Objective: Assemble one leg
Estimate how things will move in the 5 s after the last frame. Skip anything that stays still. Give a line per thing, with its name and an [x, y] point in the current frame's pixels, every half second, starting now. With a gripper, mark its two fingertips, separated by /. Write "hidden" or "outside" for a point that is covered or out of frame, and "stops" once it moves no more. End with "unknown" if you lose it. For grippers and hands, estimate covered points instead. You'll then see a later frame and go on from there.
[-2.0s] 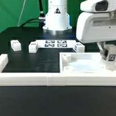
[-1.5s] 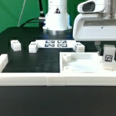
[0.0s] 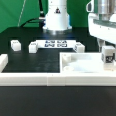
gripper: [106, 53]/[114, 58] [103, 53]/outside [98, 55]/outside [95, 57]/outside [101, 57]/[111, 56] [101, 57]/[112, 57] [104, 56]/[112, 59] [106, 56]/[111, 59] [104, 54]/[114, 61] [99, 55]/outside [98, 56]/outside

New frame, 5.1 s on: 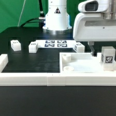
gripper: [97, 56]/outside [102, 56]/[115, 56] [103, 56]/[114, 56] [102, 56]/[111, 58] [104, 55]/[109, 58] [105, 54]/[107, 58] [105, 53]/[109, 60] [101, 54]/outside [100, 54]/outside [97, 55]/outside [102, 56]/[115, 56]

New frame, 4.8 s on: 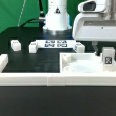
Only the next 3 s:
gripper: [100, 56]/outside [103, 56]/[114, 56] [102, 55]/[112, 57] [104, 55]/[110, 58] [106, 54]/[108, 58] [106, 53]/[109, 59] [103, 53]/[113, 60]

